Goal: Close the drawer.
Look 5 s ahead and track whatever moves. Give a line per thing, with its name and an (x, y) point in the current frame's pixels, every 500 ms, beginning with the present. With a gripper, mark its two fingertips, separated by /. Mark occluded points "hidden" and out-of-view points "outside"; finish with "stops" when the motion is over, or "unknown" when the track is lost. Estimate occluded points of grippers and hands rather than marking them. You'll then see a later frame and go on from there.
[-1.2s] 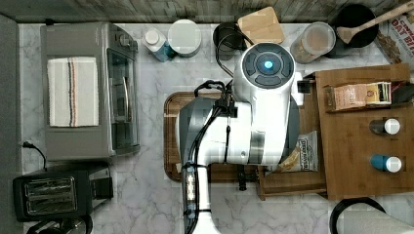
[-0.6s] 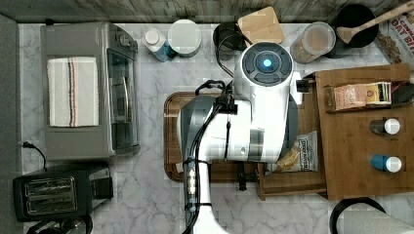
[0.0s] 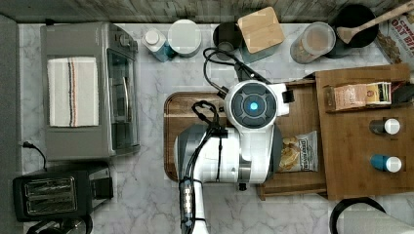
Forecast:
wooden drawer with black handle: (289, 138) (289, 138) (289, 138) (289, 138) (289, 138) (290, 138) (297, 138) (314, 137) (337, 134) (354, 133) (354, 133)
gripper: (242, 106)/(236, 102) (230, 112)/(225, 111) (229, 115)/(223, 115) (217, 128)/(212, 128) (217, 136)/(212, 136) (226, 137)/(221, 138) (240, 140)/(235, 141) (255, 139)/(250, 140) (284, 134)/(280, 134) (298, 132)/(293, 133) (298, 132)/(293, 133)

